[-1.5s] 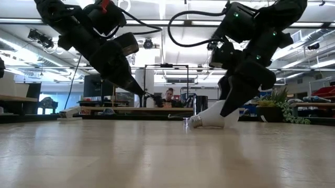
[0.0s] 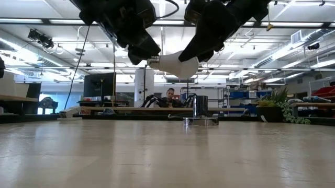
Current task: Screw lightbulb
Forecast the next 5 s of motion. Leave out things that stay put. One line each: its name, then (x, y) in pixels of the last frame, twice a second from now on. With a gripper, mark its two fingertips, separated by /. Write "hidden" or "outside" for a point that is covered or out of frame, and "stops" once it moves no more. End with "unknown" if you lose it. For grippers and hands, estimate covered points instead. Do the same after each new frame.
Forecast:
white light bulb: (176, 64) (177, 60) (179, 56) (185, 47) (188, 24) (185, 8) (184, 5) (184, 3) stops
robot's left gripper: (162, 61)/(160, 52) (163, 72)/(161, 64) (161, 75)/(160, 71) (175, 67)/(174, 64) (183, 54)/(183, 51) (185, 27)/(185, 22) (185, 26)/(185, 22) (185, 23)/(185, 19) (186, 20)/(186, 15) (186, 18)/(186, 12) (188, 17)/(187, 11)
robot's right gripper: (181, 60)/(179, 67) (181, 60)/(179, 66) (179, 56)/(177, 62) (198, 22)/(198, 31) (202, 26)/(203, 38) outside/(193, 14) outside/(184, 9) outside/(183, 12) outside/(179, 7) outside/(178, 8) outside/(178, 11)

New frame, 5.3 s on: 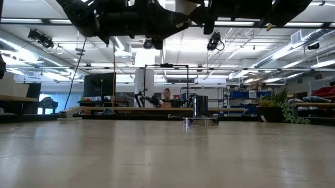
white light bulb: (186, 2) (191, 23) (196, 45) (204, 67) (199, 82) (195, 86) (178, 98) (157, 110) (149, 113) stops
chrome lamp socket: (200, 112) (200, 112) (200, 112) (200, 112) (200, 112) (198, 112) (198, 112) (198, 112) (191, 111) (189, 111) (186, 110)
robot's left gripper: (188, 24)/(188, 19) (185, 44)/(185, 37) (180, 61)/(180, 60) (180, 60)/(180, 60) (179, 62)/(179, 62) (179, 62)/(179, 62) (178, 61)/(178, 61) (175, 55)/(175, 55) (150, 84)/(150, 84) (145, 89)/(145, 89) (146, 101)/(146, 101)
robot's right gripper: outside/(178, 10) outside/(180, 12) (186, 42)/(190, 48) (193, 64)/(198, 68) (189, 82)/(195, 84) (189, 90)/(195, 92) (190, 94)/(195, 95) (190, 92)/(194, 93) (180, 85)/(184, 88) (167, 92)/(171, 94) (166, 91)/(171, 93)

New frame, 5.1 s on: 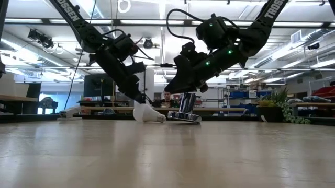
white light bulb: (148, 113) (154, 113) (161, 113) (161, 113) (144, 113) (145, 113) (146, 113) (176, 114) (203, 115) (210, 113) (206, 111)
robot's left gripper: (145, 103)/(145, 103) (144, 108)/(144, 108) (147, 107)/(147, 107) (158, 109)/(158, 109) (149, 110)/(149, 110) (138, 104)/(138, 104) (122, 106)/(122, 106) (148, 93)/(148, 93) (150, 93)/(150, 93) (150, 95)/(150, 95) (160, 83)/(159, 81)
robot's right gripper: (166, 91)/(171, 93) (164, 91)/(169, 94) (161, 88)/(167, 92) (158, 83)/(165, 89) (163, 92)/(171, 98) (162, 90)/(170, 96) (161, 90)/(169, 96) (181, 77)/(189, 88) (204, 115)/(209, 112) (204, 119)/(206, 116) (193, 95)/(193, 95)

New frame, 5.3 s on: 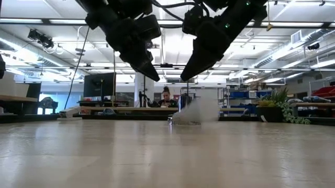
white light bulb: (198, 110) (221, 113) (226, 115) (214, 101) (202, 87) (189, 74) (192, 72) (194, 71) (196, 69) (200, 72) (208, 53)
robot's left gripper: (159, 79)/(157, 76) (157, 82)/(154, 79) (157, 91)/(154, 89) (159, 90)/(157, 88) (166, 82)/(164, 78) (172, 71)/(170, 66) (174, 79)/(172, 74) (174, 78)/(173, 75) (179, 77)/(178, 75) (185, 81)/(185, 80) (194, 65)/(195, 63)
robot's right gripper: (184, 78)/(184, 80) (204, 92)/(203, 93) (231, 118)/(223, 114) (229, 119)/(222, 116) (196, 78)/(191, 81) (191, 72)/(187, 76) (191, 72)/(187, 76) (191, 72)/(186, 75) (191, 61)/(186, 64) (211, 21)/(209, 26) (212, 24)/(211, 33)

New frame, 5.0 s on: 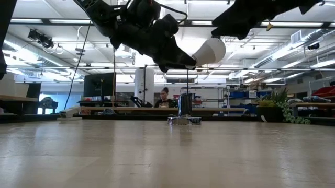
white light bulb: (208, 53) (206, 18) (200, 2) hidden hidden hidden (208, 1) (206, 26) (199, 48) (192, 67) (186, 84)
robot's left gripper: (194, 65)/(195, 63) (200, 37)/(199, 33) (196, 13)/(195, 8) (195, 2)/outside (196, 4)/outside (196, 8)/(195, 2) (195, 39)/(193, 32) (178, 66)/(178, 66) (171, 75)/(171, 75) stops
robot's right gripper: (212, 24)/(211, 33) outside/(211, 6) outside outside outside outside outside (197, 18)/(200, 27) (180, 57)/(187, 62) (174, 71)/(182, 75) (173, 77)/(181, 81)

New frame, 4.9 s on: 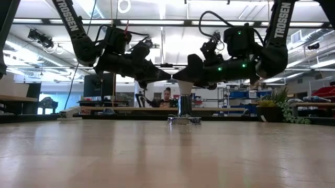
robot's left gripper: (170, 76)/(170, 76) (170, 76)/(170, 76) (171, 73)/(171, 73) (170, 64)/(170, 64) (169, 69)/(169, 69) stops
robot's right gripper: (173, 77)/(181, 80) (174, 79)/(181, 82) (174, 78)/(181, 82) (170, 72)/(178, 76) (176, 75)/(184, 79) (171, 79)/(179, 83) (171, 79)/(179, 83) (167, 84)/(176, 86) (167, 83)/(176, 85) (167, 90)/(177, 92) (167, 80)/(177, 84)

